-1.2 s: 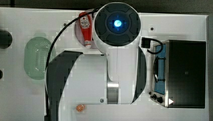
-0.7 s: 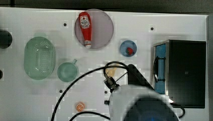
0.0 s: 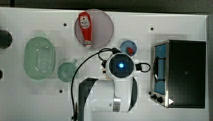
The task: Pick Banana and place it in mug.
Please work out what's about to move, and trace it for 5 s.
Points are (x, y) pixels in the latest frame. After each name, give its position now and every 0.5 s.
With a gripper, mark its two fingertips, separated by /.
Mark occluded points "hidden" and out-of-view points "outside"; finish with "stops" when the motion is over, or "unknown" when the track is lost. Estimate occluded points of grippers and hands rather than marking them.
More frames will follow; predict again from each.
yellow peeled banana: (111, 72) hidden hidden hidden hidden hidden (80, 66) (62, 73) (70, 69) hidden hidden
gripper: (122, 78)/(108, 68) (121, 70)/(107, 63) (118, 78)/(106, 74) (111, 75)/(103, 72) (112, 73)/(106, 71) (112, 65)/(103, 62) (65, 76)/(55, 72) (58, 85)/(51, 81) (71, 79)/(62, 72) (72, 78)/(60, 68) (83, 75)/(69, 60)

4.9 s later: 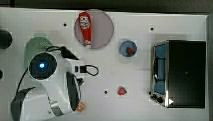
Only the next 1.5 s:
gripper: (80, 77)/(67, 64) (111, 80)/(97, 60) (128, 87)/(115, 68) (128, 82)/(114, 62)

